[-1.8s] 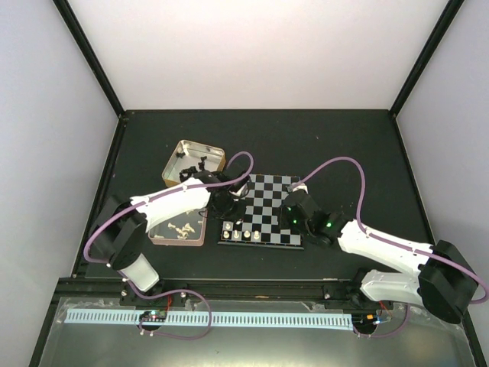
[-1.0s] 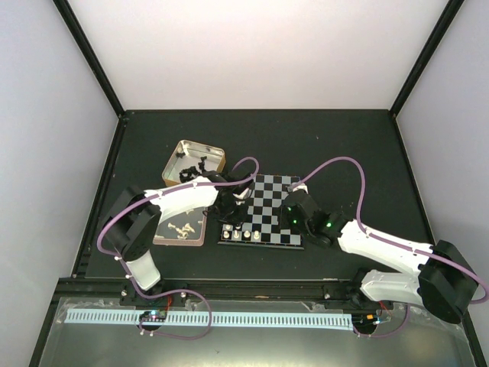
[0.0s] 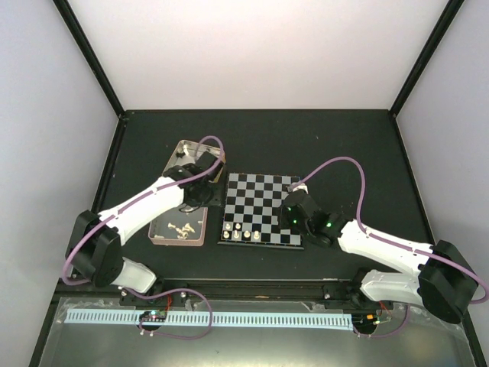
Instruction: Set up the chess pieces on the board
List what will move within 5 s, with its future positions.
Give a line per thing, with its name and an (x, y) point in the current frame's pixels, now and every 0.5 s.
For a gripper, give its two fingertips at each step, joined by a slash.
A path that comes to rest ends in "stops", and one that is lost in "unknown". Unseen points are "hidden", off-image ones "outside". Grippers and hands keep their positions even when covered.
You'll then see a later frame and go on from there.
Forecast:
white chess rook: (189, 212) (189, 212) (189, 212) (189, 212) (189, 212) hidden (254, 204) hidden hidden hidden (294, 239)
left gripper: (209, 201)/(218, 206) (194, 206)/(202, 210) (187, 210)/(195, 213) (187, 211)/(193, 212) (187, 210)/(193, 211) (194, 205)/(198, 207) (239, 202)/(242, 206) (286, 222)/(288, 225) (294, 234)/(298, 236) stops
right gripper: (279, 226)/(279, 216) (279, 226)/(279, 216) (278, 226)/(278, 216) (278, 226)/(278, 216) (278, 226)/(278, 216) (281, 225)/(281, 214) (309, 221)/(310, 201) (333, 222)/(337, 196) stops

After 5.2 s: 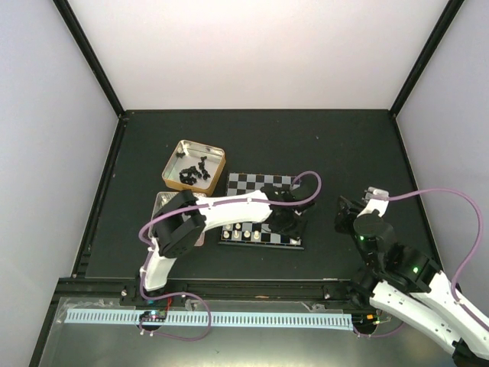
white chess pawn: (165, 203) hidden hidden hidden hidden hidden hidden hidden hidden (243, 192) (251, 193)
white chess pawn: hidden (171, 226) (171, 226) (171, 225) (172, 222) (174, 220) (176, 218) (177, 217) (177, 217) hidden hidden
left gripper: (290, 236)/(300, 238) (241, 204)/(246, 211) (189, 203)/(196, 207) (176, 200)/(183, 204) (169, 201)/(177, 205) (170, 203)/(176, 206) (173, 205)/(177, 207) (176, 205)/(180, 207) (192, 198)/(194, 202) (242, 191)/(243, 195) (251, 192)/(251, 196)
right gripper: (335, 223)/(340, 198) (317, 219)/(319, 196) (302, 218)/(303, 199) (298, 219)/(299, 200) (297, 219)/(298, 200) (296, 219)/(298, 200) (296, 219)/(298, 200) (295, 219)/(295, 200) (279, 213)/(276, 197) (263, 197)/(262, 188) (261, 197)/(260, 189)

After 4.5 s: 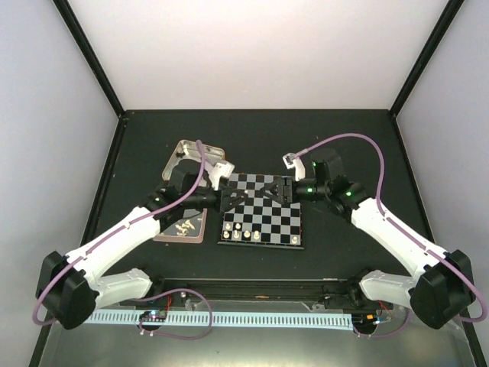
white chess pawn: (246, 192) (252, 193) (257, 194) (260, 196) (261, 197) (261, 198) (269, 201) (265, 213) hidden hidden hidden
left gripper: (245, 190)/(246, 195) (251, 192)/(251, 196) (257, 193)/(257, 197) (260, 194)/(259, 199) (260, 195)/(260, 201) (259, 193)/(260, 204) (242, 189)/(243, 199) (216, 171)/(213, 191) stops
right gripper: (264, 196)/(262, 187) (260, 197)/(260, 189) (257, 198)/(258, 191) (257, 199)/(258, 193) (259, 199)/(259, 194) (262, 199)/(262, 195) (270, 202)/(270, 198) (259, 219)/(258, 214) (247, 226)/(245, 221) stops

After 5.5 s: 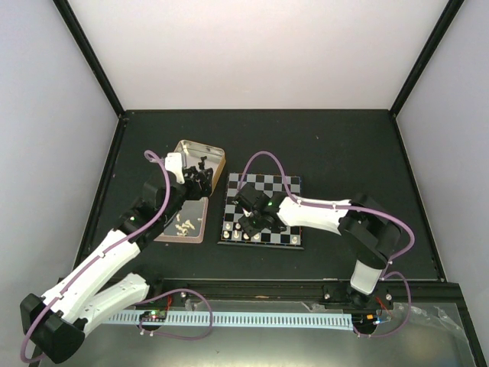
left gripper: (212, 169)/(211, 189) (212, 169)/(211, 189) (211, 170)/(210, 190) (197, 190)/(200, 205) (182, 209)/(189, 217) (176, 215)/(185, 217) (176, 215)/(184, 217) (178, 216)/(182, 218) (178, 214)/(182, 217) (183, 198)/(185, 201) (205, 192)/(205, 195)
right gripper: (247, 229)/(245, 225) (247, 230)/(245, 224) (248, 228)/(244, 222) (250, 224)/(246, 218) (254, 225)/(249, 218) (256, 227)/(252, 220) (257, 227)/(252, 220) (257, 227)/(252, 220) (257, 227)/(252, 220) (250, 220)/(247, 211) (242, 211)/(241, 202)

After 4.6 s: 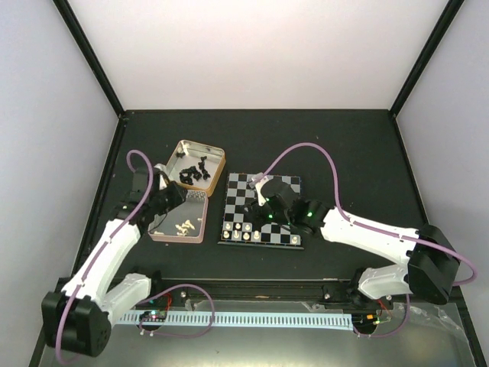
left gripper: (185, 192)/(186, 196) (211, 191)/(212, 195) (234, 190)/(234, 196) (235, 188)/(233, 200) (216, 184)/(220, 198) (201, 182)/(210, 197) (200, 183)/(208, 199) stops
right gripper: (248, 218)/(245, 207) (240, 209)/(240, 200) (234, 199)/(235, 194) (234, 197)/(236, 193) (255, 209)/(255, 204) (267, 220)/(266, 216) (258, 226)/(256, 222) stops

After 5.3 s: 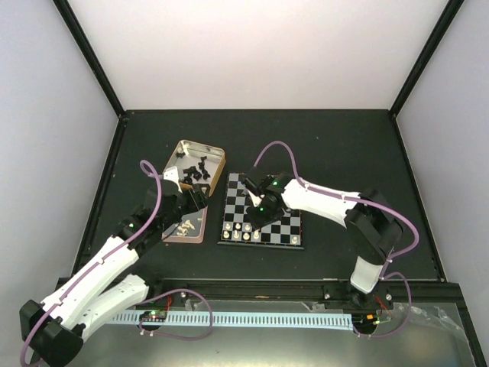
white chess pawn: (189, 225) (189, 225) (189, 225) (189, 225) (189, 225) (190, 225) (192, 227) hidden hidden hidden (228, 196)
left gripper: (200, 185)/(208, 201) (200, 186)/(208, 201) (200, 186)/(208, 202) (200, 186)/(208, 202) (197, 191)/(204, 206) (191, 207)/(197, 216) (188, 224)/(195, 227) (190, 221)/(194, 224) (195, 207)/(197, 210) (209, 195)/(210, 200) (227, 193)/(226, 198)
right gripper: (258, 229)/(254, 224) (256, 231)/(252, 225) (258, 232)/(253, 227) (258, 233)/(253, 227) (258, 229)/(252, 222) (258, 224)/(252, 216) (260, 226)/(254, 219) (261, 225)/(255, 217) (255, 219)/(249, 209) (242, 212)/(238, 202) (231, 209)/(228, 200)

